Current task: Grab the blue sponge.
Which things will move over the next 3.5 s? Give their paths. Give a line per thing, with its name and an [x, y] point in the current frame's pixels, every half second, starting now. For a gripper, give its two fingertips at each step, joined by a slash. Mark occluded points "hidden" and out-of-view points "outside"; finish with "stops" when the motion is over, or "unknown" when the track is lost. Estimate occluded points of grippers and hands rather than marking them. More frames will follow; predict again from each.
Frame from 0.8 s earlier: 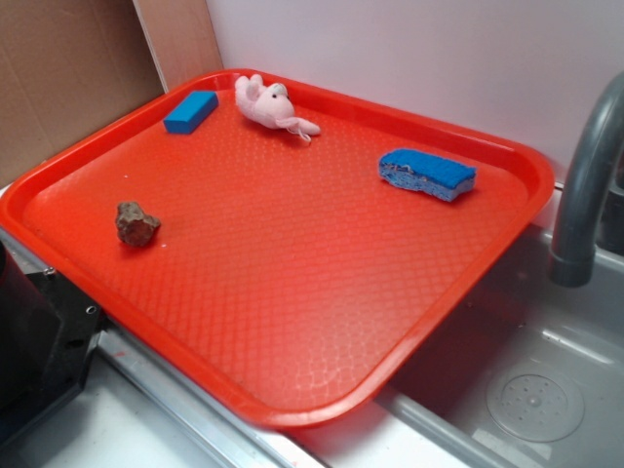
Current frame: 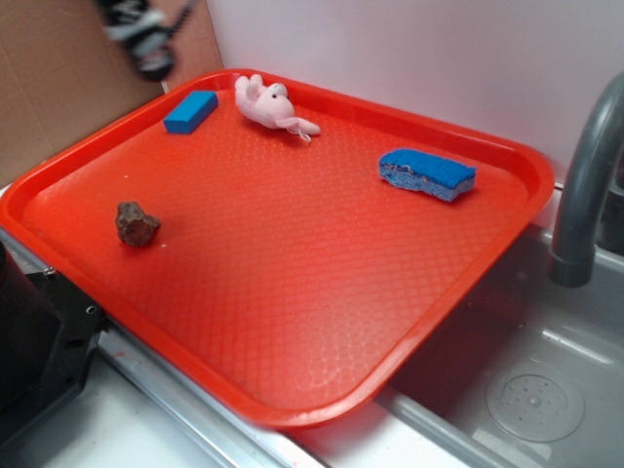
blue sponge: [427, 175] [427, 175] [427, 175] [427, 175] [427, 175] [411, 162] [333, 98] [255, 34]
pink plush bunny: [270, 105] [270, 105] [268, 106] [265, 109] [257, 112] stops
robot's right gripper: [147, 30]/[173, 69] [210, 35]/[229, 78] [342, 100]/[340, 149] [452, 113]/[417, 165] [444, 121]/[408, 169] [423, 152]/[394, 195] [403, 177]/[387, 210] [252, 52]/[259, 79]

